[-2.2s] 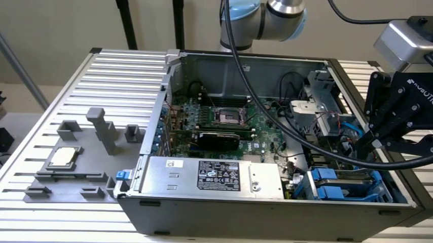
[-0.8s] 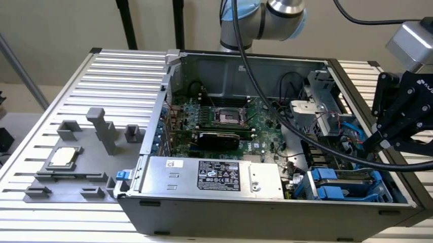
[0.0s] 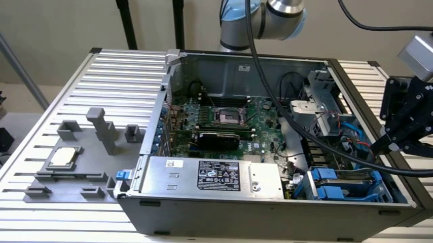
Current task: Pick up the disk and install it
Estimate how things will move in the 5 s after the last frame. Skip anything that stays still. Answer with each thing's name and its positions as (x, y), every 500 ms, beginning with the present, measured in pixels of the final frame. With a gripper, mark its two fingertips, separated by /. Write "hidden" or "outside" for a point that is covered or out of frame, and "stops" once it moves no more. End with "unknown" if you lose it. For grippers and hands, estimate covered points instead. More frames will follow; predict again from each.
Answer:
gripper: (379, 150)/(379, 150) (377, 151)/(377, 151) (374, 152)/(374, 152) (369, 154)/(369, 154) (364, 155)/(364, 156) (358, 154)/(361, 158) (353, 147)/(363, 164) (349, 145)/(361, 166) (348, 145)/(361, 167) (350, 145)/(362, 167) (352, 148)/(364, 170)

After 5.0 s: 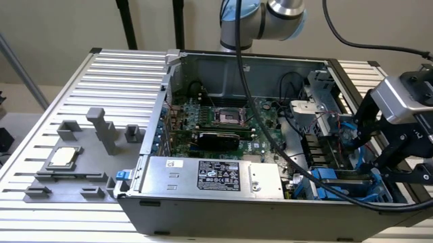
gripper: (352, 148)/(364, 170) (355, 151)/(366, 175) (359, 154)/(370, 178) (365, 155)/(377, 178) (367, 156)/(379, 179) (365, 157)/(377, 180) (367, 159)/(377, 177) (369, 161)/(377, 174) (369, 160)/(377, 174) stops

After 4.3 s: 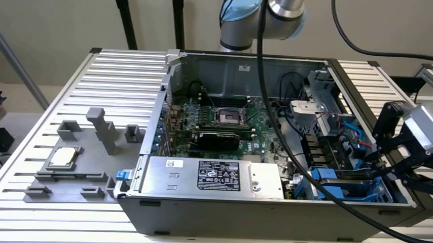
gripper: (370, 159)/(378, 173) (371, 159)/(379, 171) (372, 161)/(377, 169) (370, 163)/(373, 167) (364, 163)/(366, 166) (353, 162)/(355, 166) (353, 163)/(355, 167) (356, 166)/(358, 169) (358, 168)/(360, 172) (359, 169)/(361, 173) (355, 169)/(357, 173)

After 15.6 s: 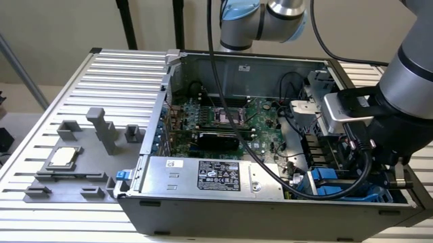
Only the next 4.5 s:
gripper: (355, 169)/(356, 173) (355, 169)/(356, 173) (355, 168)/(357, 173) (358, 162)/(362, 170) (352, 160)/(355, 169) (340, 160)/(344, 169) stops

